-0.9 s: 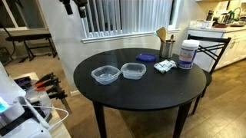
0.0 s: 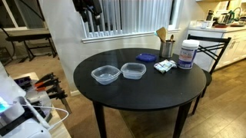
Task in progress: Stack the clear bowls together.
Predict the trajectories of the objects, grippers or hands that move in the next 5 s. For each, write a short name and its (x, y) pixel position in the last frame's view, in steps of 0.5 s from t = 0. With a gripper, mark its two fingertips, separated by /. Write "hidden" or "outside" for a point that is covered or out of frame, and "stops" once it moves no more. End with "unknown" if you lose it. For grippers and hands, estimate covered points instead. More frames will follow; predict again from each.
clear plastic bowl: (106, 74) (106, 74) (106, 74) (106, 74) (106, 74) (106, 74) (105, 74) (105, 74) (105, 74) (106, 72) (103, 69)
gripper: (98, 24)/(86, 22) (109, 38)/(98, 36) (115, 42)/(104, 41) (115, 42)/(104, 40) (115, 55)/(106, 52) (119, 65)/(110, 62) (120, 76)/(112, 73) (122, 79)/(113, 75) (121, 80)/(115, 78) (117, 78)/(116, 78) (114, 73)/(113, 73)

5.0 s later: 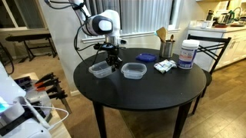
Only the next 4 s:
clear plastic bowl: (103, 69) (106, 61) (115, 56) (125, 57) (132, 61) (133, 66) (134, 71) stops
gripper: (114, 73)/(113, 73) (116, 66)/(116, 66) (123, 63)/(123, 62) (131, 65)/(131, 65) (134, 71)/(134, 70) (137, 73)/(137, 72) (136, 75)/(136, 69) (136, 68)/(133, 59) (131, 62)/(127, 54)

